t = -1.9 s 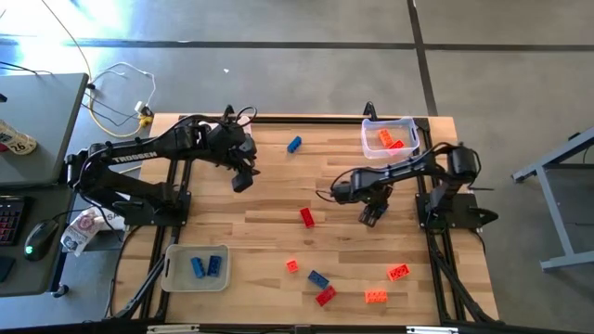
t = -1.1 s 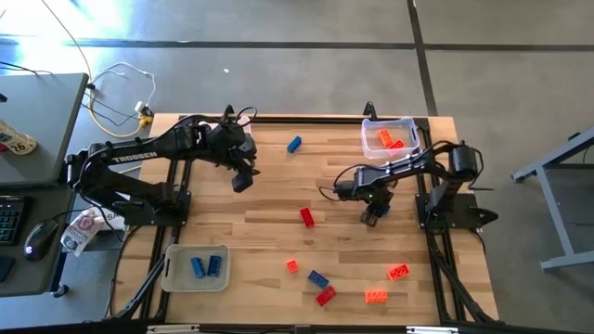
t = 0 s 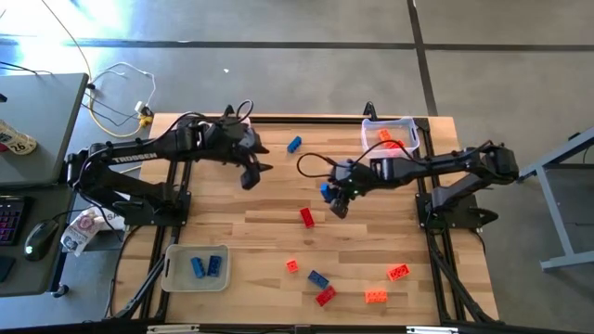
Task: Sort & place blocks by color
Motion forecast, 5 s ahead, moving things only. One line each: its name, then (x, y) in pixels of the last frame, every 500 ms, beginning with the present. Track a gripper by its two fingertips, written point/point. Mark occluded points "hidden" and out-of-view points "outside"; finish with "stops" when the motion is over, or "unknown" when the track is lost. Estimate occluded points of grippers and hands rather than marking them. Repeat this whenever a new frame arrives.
blue brick: (327, 192) (305, 186) (302, 179) (302, 179) (303, 178) (302, 180) (301, 182) (278, 205) (239, 235) hidden hidden
robot's left gripper: (269, 153)/(273, 166) (279, 161)/(281, 175) (288, 166)/(288, 182) (297, 171)/(298, 186) (304, 169)/(305, 184) (305, 170)/(305, 182) (303, 177)/(303, 184) (282, 202)/(281, 209) (242, 231)/(241, 238) (218, 251)/(217, 259) (214, 259)/(213, 267)
robot's right gripper: (326, 200)/(328, 195) (303, 194)/(304, 188) (297, 187)/(298, 180) (300, 186)/(301, 179) (300, 187)/(301, 180) (298, 188)/(299, 181) (300, 196)/(301, 184) (316, 229)/(316, 216) (329, 248)/(328, 234) (348, 261)/(348, 247) (365, 271)/(367, 258)

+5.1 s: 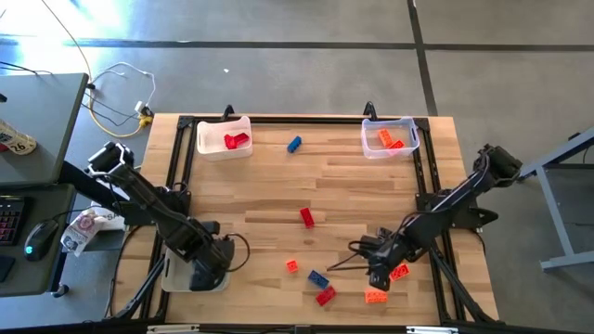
orange brick: (376, 296) (376, 296) (376, 296) (376, 296) (376, 296) (374, 293) (370, 284) hidden hidden (355, 165) hidden
robot's left gripper: (215, 259)/(214, 267) (216, 256)/(217, 267) (214, 259)/(215, 272) (231, 254)/(230, 268) (245, 243)/(243, 256) (252, 218)/(250, 231) (252, 202)/(250, 215) (253, 196)/(250, 208) (253, 192)/(251, 205) (258, 182)/(256, 196) (254, 160)/(255, 173)
robot's right gripper: (367, 273)/(369, 260) (376, 284)/(378, 271) (377, 289)/(378, 279) (379, 295)/(379, 280) (378, 305)/(377, 289) (378, 298)/(379, 286) (373, 290)/(374, 283) (356, 258)/(359, 252) (347, 211)/(351, 205) (354, 165)/(359, 160) (370, 137)/(376, 132)

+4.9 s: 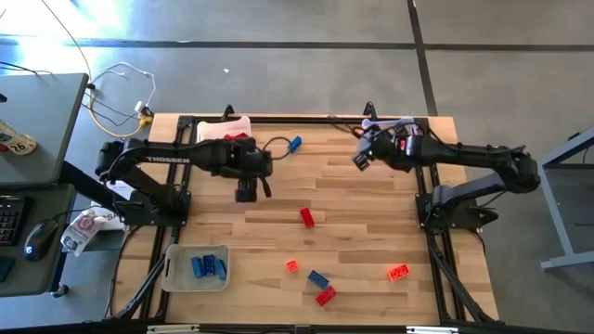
robot's left gripper: (255, 164)/(255, 177) (265, 147)/(268, 159) (272, 136)/(277, 148) (279, 134)/(285, 145) (290, 131)/(295, 140) (291, 135)/(297, 144) (289, 138)/(296, 146) (289, 142)/(295, 150) (291, 145)/(293, 147) (290, 147)/(292, 150) (286, 154)/(287, 158)
robot's right gripper: (366, 141)/(372, 137) (380, 130)/(386, 126) (380, 138)/(385, 135) (377, 141)/(385, 137) (370, 141)/(381, 136) (366, 135)/(376, 131) (359, 139)/(368, 134) (353, 146)/(362, 140) (342, 166)/(350, 159) (340, 195)/(347, 187) (331, 205)/(336, 196)

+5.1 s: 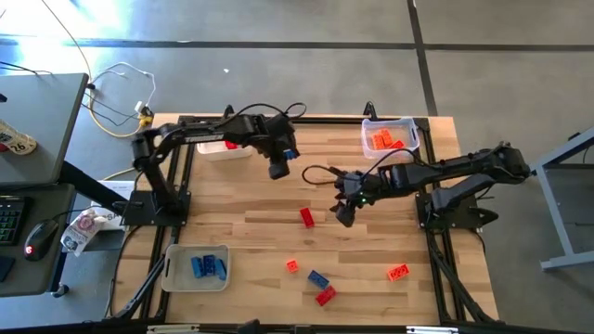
blue brick: (289, 154) (272, 170) (250, 193) (225, 220) (210, 242) (204, 255) (204, 262) hidden hidden hidden (211, 276)
robot's left gripper: (284, 156)/(285, 160) (267, 170)/(267, 174) (244, 194)/(245, 198) (218, 221)/(219, 225) (204, 243)/(204, 247) (199, 257)/(200, 262) (201, 268)/(201, 273) (198, 272)/(199, 278) (196, 271)/(198, 280) (198, 275)/(198, 286) (214, 265)/(214, 276)
robot's right gripper: (331, 209)/(335, 199) (340, 239)/(340, 226) (341, 254)/(338, 240) (338, 253)/(335, 239) (333, 260)/(329, 245) (333, 278)/(327, 263) (339, 299)/(331, 286) (335, 305)/(328, 291) stops

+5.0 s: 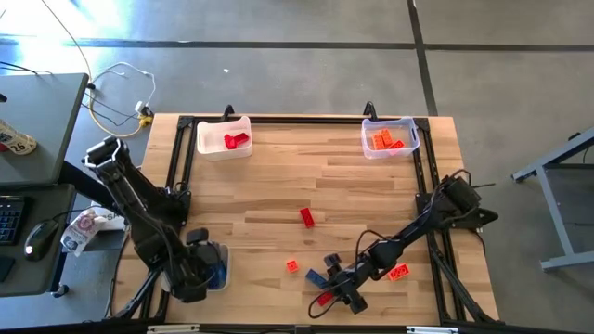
red brick: (326, 296) (324, 294) (317, 283) (304, 253) (302, 221) (301, 206) (299, 195) (297, 186) (291, 183) (284, 181) (257, 160)
robot's left gripper: (214, 265)/(214, 276) (237, 236)/(238, 247) (249, 207)/(252, 217) (270, 196)/(273, 206) (289, 200)/(289, 209) (291, 192)/(293, 199) (291, 184)/(296, 194) (293, 182)/(297, 191) (296, 183)/(298, 187) (289, 181)/(290, 184) (254, 155)/(256, 159)
robot's right gripper: (333, 302)/(326, 289) (329, 297)/(326, 290) (324, 292)/(321, 285) (308, 256)/(307, 248) (304, 224)/(305, 217) (306, 208)/(309, 201) (303, 197)/(306, 190) (299, 191)/(303, 184) (298, 191)/(301, 184) (296, 195)/(303, 181) (299, 214)/(305, 199)

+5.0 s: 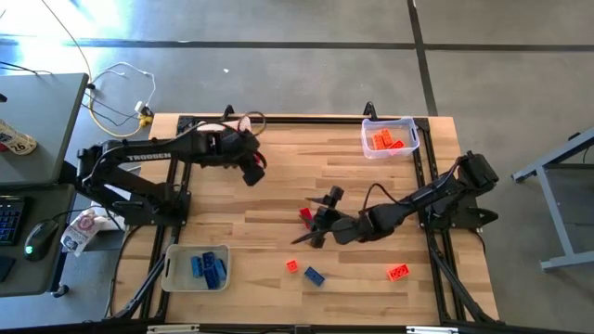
red brick: (257, 160) (243, 139) (240, 137) (241, 138) (241, 138) (241, 138) hidden hidden (241, 138) stops
robot's left gripper: (254, 155)/(256, 159) (231, 138)/(235, 141) (229, 137)/(232, 140) (227, 134)/(232, 137) (224, 135)/(233, 142) (239, 144)/(246, 152) (251, 164)/(257, 173) (264, 188)/(268, 198) (275, 198)/(278, 209) stops
robot's right gripper: (299, 214)/(305, 199) (308, 226)/(313, 212) (308, 226)/(312, 212) (308, 226)/(312, 212) (317, 234)/(320, 219) (346, 255)/(347, 240) (369, 274)/(368, 258) (389, 281)/(385, 265) (397, 282)/(392, 266) (400, 281)/(396, 269) (395, 277)/(395, 270)

